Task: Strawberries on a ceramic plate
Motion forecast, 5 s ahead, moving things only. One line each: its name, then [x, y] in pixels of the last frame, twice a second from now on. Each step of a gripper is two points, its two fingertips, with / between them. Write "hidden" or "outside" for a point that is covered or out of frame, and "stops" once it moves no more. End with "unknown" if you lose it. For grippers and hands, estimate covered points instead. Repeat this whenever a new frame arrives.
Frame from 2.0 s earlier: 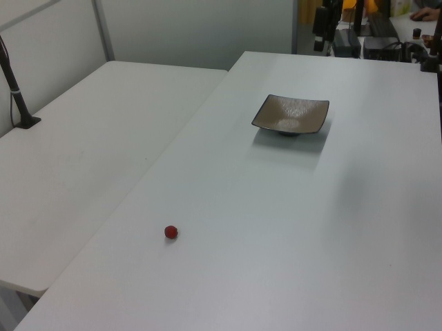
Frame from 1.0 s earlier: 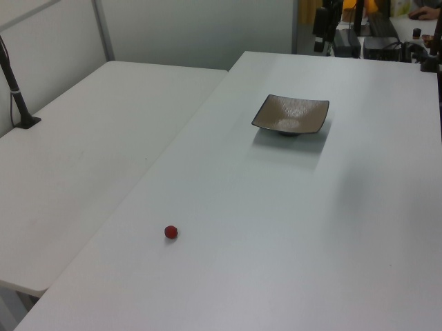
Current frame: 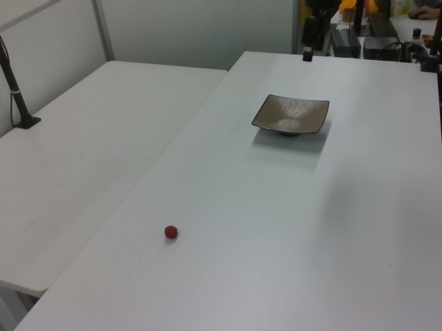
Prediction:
gripper: [317, 52]/[308, 62] [291, 66]/[279, 77] [285, 74]/[273, 85] [264, 93]/[252, 105] [231, 134]/[219, 148] [205, 170]/[191, 187] [189, 193]/[176, 212] [181, 208]/[171, 230] [178, 217]/[170, 240] [174, 221]/[168, 242] [170, 222]/[166, 241]

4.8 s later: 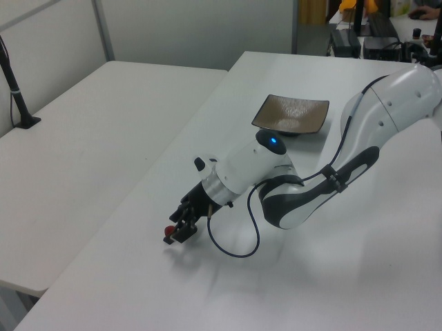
red strawberry: [171, 232] [171, 231] [168, 224] [163, 175] [174, 115] [203, 72] [235, 56] [260, 61] [280, 78] [288, 97] [291, 113]
gripper: [172, 221]/[166, 241] [168, 226]/[165, 239] [166, 227]/[164, 236] [156, 174]/[153, 181] [171, 113]/[167, 118] [204, 72]/[199, 76] [239, 54]/[234, 57] [262, 60]/[258, 63] [279, 81]/[277, 84] [288, 100]/[288, 103] [289, 116]/[290, 120]

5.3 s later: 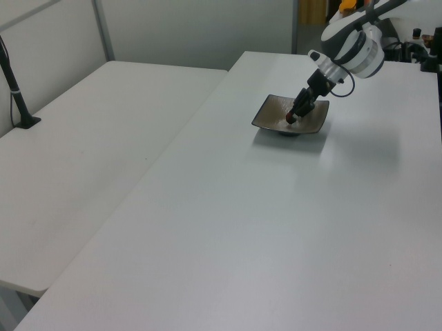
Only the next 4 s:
gripper: [288, 119]/[289, 123] [287, 117]/[288, 121] [285, 116]/[287, 122] [285, 109]/[287, 119] [281, 67]/[282, 77] [295, 21]/[299, 28] [330, 12]/[333, 10] [345, 16]/[342, 22] [324, 42]/[317, 51]

